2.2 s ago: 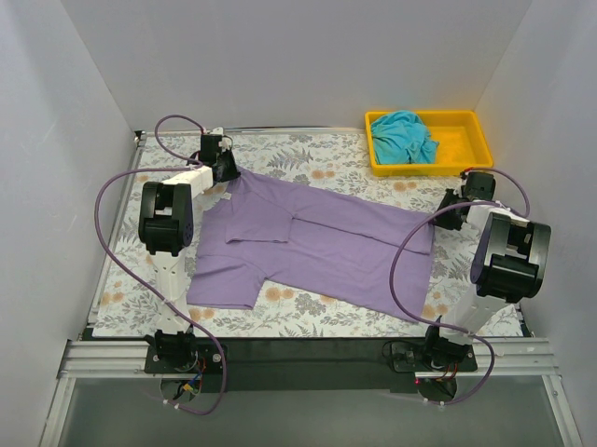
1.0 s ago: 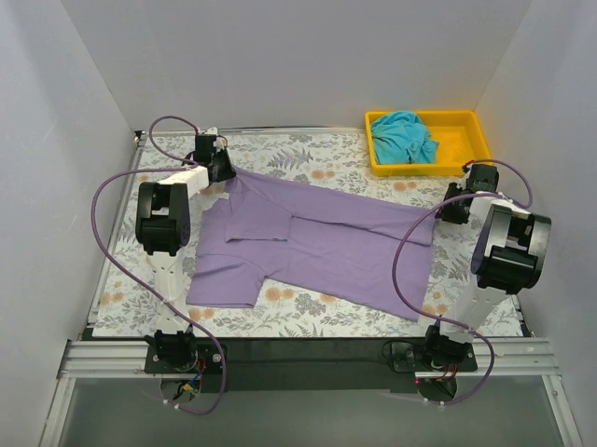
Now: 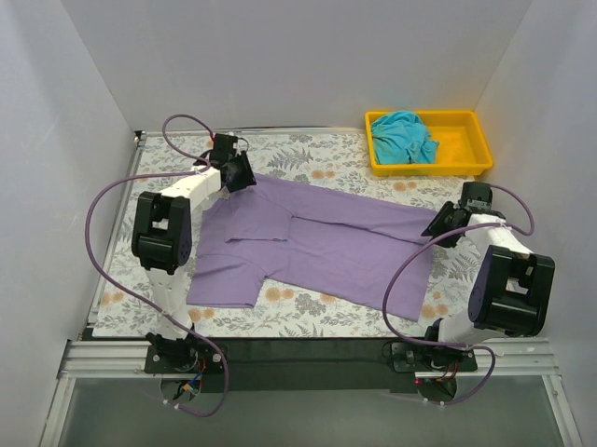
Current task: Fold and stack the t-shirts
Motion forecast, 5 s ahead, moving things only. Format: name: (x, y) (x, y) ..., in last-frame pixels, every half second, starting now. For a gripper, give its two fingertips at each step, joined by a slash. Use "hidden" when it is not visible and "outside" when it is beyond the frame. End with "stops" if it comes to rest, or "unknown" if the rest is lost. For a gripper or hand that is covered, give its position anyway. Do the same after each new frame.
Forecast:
purple t-shirt: (311, 244) (311, 244) (311, 244) (312, 244) (314, 241) (316, 239) (318, 236) stops
robot's left gripper: (244, 186)/(255, 182) (246, 195)/(256, 191) (245, 194)/(254, 191) (245, 194)/(253, 191) (244, 195)/(253, 191) (242, 195)/(252, 192) (237, 184)/(247, 180) (231, 200)/(240, 195) (236, 200)/(241, 197) (232, 194)/(235, 193) (226, 194)/(236, 190)
robot's right gripper: (423, 234)/(431, 240) (422, 240)/(430, 247) (428, 243)/(429, 244) (430, 245)/(433, 248) (423, 236)/(431, 241) (413, 236)/(422, 241) (423, 216)/(432, 219) stops

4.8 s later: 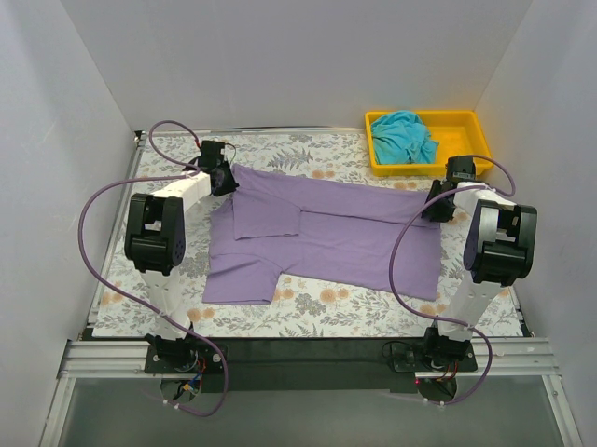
purple t-shirt: (320, 236) (320, 236) (320, 236) (320, 236) (320, 236) (320, 236) (320, 236) (319, 237) (318, 233) (318, 221) (320, 216)
robot's left gripper: (230, 190)/(234, 189) (215, 198)/(230, 191) (203, 249)/(219, 241) (204, 259)/(218, 251) (211, 253)/(214, 252) (210, 254)/(213, 253) (210, 255)/(213, 253) (210, 256)/(212, 255) (204, 254)/(207, 253) (207, 215)/(210, 213) (216, 204)/(218, 202)
robot's right gripper: (423, 216)/(432, 219) (428, 219)/(441, 224) (431, 250)/(449, 257) (428, 272)/(446, 280) (439, 283)/(455, 294) (429, 288)/(444, 299) (427, 291)/(439, 300) (432, 295)/(433, 296) (438, 278)/(440, 279) (444, 246)/(445, 246) (443, 234)/(444, 235)

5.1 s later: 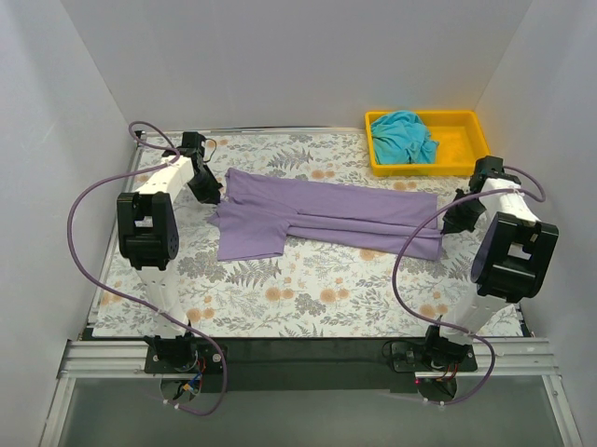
robot's left gripper: (216, 204)/(219, 202) (217, 203)/(220, 201) (208, 210)/(223, 200) (218, 245)/(235, 238) (222, 250)/(233, 246) (231, 237)/(234, 236) (248, 180)/(250, 179) (258, 166)/(260, 164) (259, 162)/(261, 160) (242, 190)/(254, 182) (211, 213)/(224, 204)
robot's right gripper: (443, 232)/(444, 233) (439, 230)/(440, 230) (432, 215)/(442, 220) (396, 215)/(409, 218) (380, 221)/(392, 222) (381, 222)/(394, 223) (384, 222)/(396, 223) (385, 222)/(397, 222) (383, 229)/(395, 229) (384, 238)/(394, 239) (383, 238)/(393, 239)

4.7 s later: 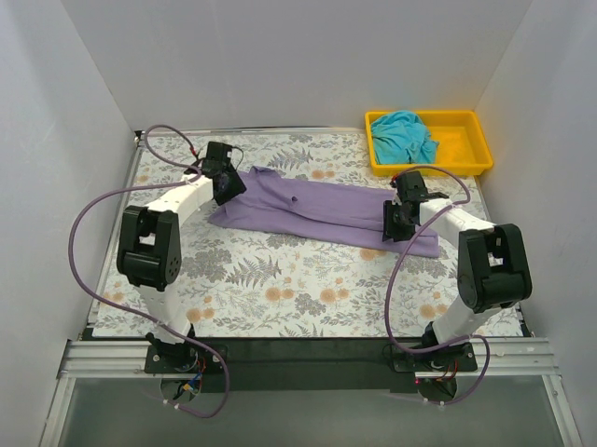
purple t-shirt: (325, 210) (325, 210) (325, 210) (321, 211) (320, 211) (320, 211) (320, 211) (320, 211) (317, 222) (312, 235) (311, 240)
robot's left gripper: (229, 199)/(241, 191) (208, 216)/(221, 208) (208, 220)/(221, 213) (208, 221)/(211, 219) (196, 225)/(211, 219) (195, 215)/(213, 205) (202, 216)/(220, 206) (226, 210)/(244, 201) (227, 219)/(243, 210) (210, 257)/(229, 246) (209, 246)/(228, 235)
robot's right gripper: (383, 239)/(393, 239) (383, 239)/(393, 240) (383, 240)/(392, 240) (384, 239)/(394, 240) (387, 237)/(397, 238) (389, 226)/(399, 227) (398, 201)/(408, 202) (402, 228)/(413, 230) (416, 241)/(426, 247) (411, 259)/(422, 263) (323, 243)/(332, 242)

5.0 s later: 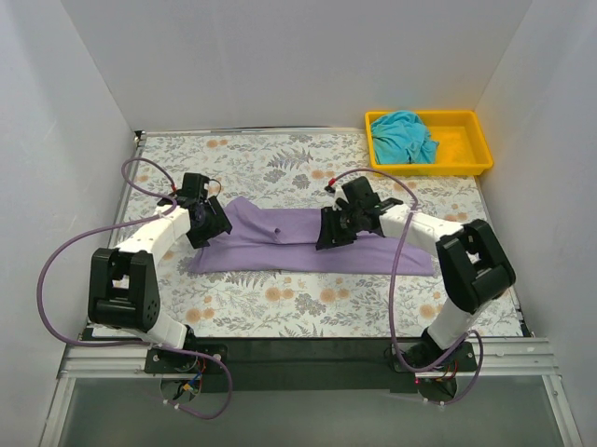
robot's left gripper: (209, 244)/(228, 233) (208, 241)/(227, 230) (208, 239)/(227, 228) (210, 236)/(229, 225) (210, 236)/(230, 226) (214, 248)/(233, 238) (213, 260)/(232, 249) (213, 262)/(232, 252) (213, 262)/(232, 252) (213, 263)/(232, 252) (212, 225)/(231, 215)
robot's right gripper: (317, 247)/(325, 246) (302, 239)/(310, 238) (294, 225)/(302, 224) (274, 217)/(287, 223) (268, 224)/(279, 235) (264, 224)/(274, 235) (265, 221)/(274, 229) (266, 215)/(274, 220) (271, 217)/(272, 218) (266, 200)/(267, 200) (273, 211)/(274, 210)

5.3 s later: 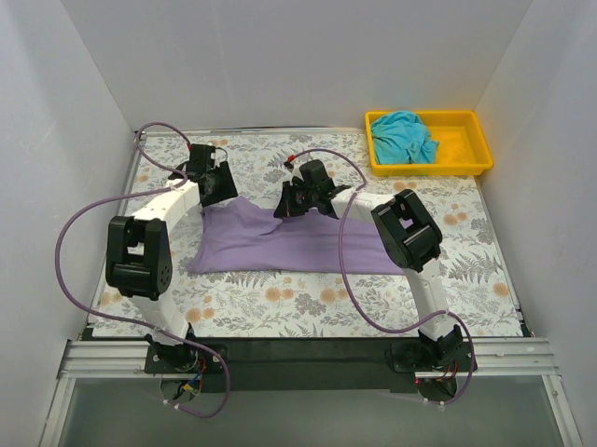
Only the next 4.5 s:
robot's left gripper: (219, 200)/(235, 195) (234, 193)/(247, 192) (235, 196)/(248, 196) (240, 195)/(242, 195) (240, 192)/(242, 191) (235, 184)/(238, 184) (223, 188)/(226, 187) (222, 196)/(225, 195) (215, 213)/(217, 211) (214, 221)/(216, 219)
robot's right gripper: (275, 215)/(276, 214) (275, 216)/(276, 216) (274, 220)/(275, 219) (273, 219)/(274, 219) (270, 211)/(271, 211) (271, 211)/(272, 211) (274, 212)/(275, 212) (272, 213)/(273, 212) (270, 225)/(271, 223) (267, 236)/(271, 233)

